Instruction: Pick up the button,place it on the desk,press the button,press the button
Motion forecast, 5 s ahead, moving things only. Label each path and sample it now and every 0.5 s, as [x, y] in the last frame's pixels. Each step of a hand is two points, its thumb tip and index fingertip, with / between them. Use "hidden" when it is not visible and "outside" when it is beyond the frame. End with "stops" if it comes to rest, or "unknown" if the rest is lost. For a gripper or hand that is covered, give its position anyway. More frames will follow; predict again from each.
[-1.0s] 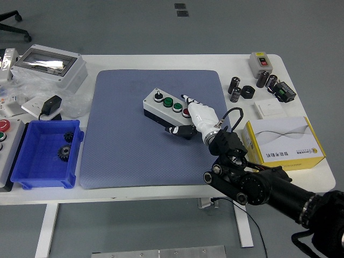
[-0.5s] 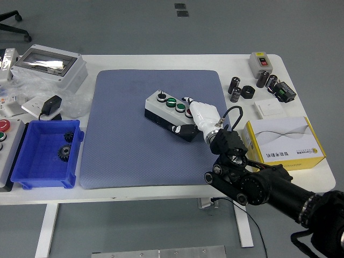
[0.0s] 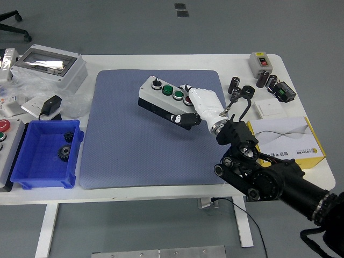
grey push-button control box: [169, 103] [145, 134] [151, 140] [155, 141] [157, 140] stops
white and black robot hand: [169, 117]/[180, 87] [151, 151]/[147, 116] [157, 155]/[153, 121] [160, 155]/[156, 123] [163, 153]/[155, 118] [168, 152]/[159, 117] [175, 155]/[166, 118] [176, 155]/[168, 118] [206, 126]/[203, 86] [200, 131]/[188, 103] [187, 126]/[173, 115]

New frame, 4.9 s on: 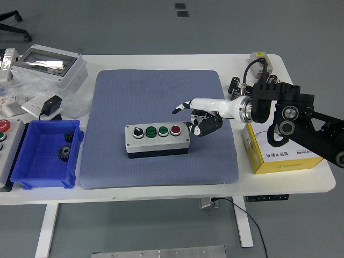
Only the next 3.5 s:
white and black robot hand: [187, 124]/[173, 113] [190, 134]/[176, 124] [191, 142]/[178, 130] [191, 114]/[177, 100] [227, 95]/[230, 67] [269, 91]/[277, 75] [282, 108]/[281, 93] [285, 120]/[277, 103]

